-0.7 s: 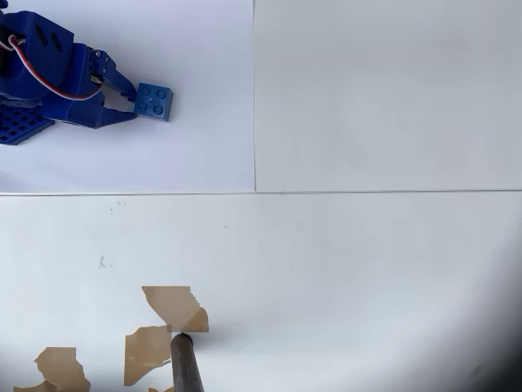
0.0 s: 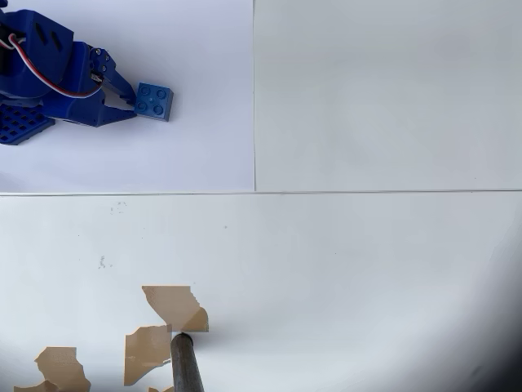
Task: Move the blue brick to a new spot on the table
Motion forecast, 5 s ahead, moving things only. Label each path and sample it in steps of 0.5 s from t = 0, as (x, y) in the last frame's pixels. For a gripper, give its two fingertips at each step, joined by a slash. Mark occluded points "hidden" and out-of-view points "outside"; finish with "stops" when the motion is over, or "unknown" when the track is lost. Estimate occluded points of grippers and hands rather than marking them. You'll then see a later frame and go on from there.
blue brick: (153, 102) (153, 102) (153, 102) (153, 102) (153, 102) (153, 102) (154, 99) (158, 91) (162, 87) hidden hidden
gripper: (137, 112)/(137, 110) (136, 113)/(136, 113) (136, 116)/(136, 116) (136, 119)/(136, 119) (132, 80)/(134, 69) (171, 130)/(180, 88) (168, 117)/(176, 72) (159, 108)/(164, 87) (209, 105)/(217, 85) (280, 90)/(286, 68) (315, 96)/(320, 75)

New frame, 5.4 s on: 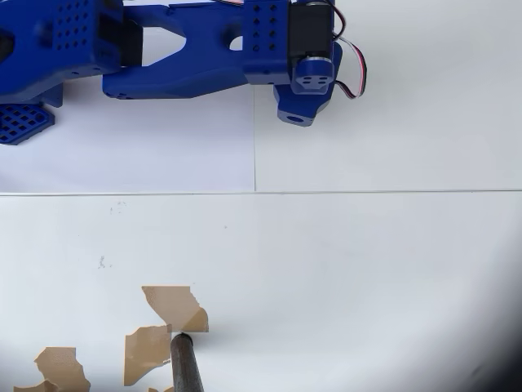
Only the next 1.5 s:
gripper: (304, 108)/(318, 66) (215, 72)/(224, 27) (121, 91)/(121, 87) (127, 99)/(127, 99)

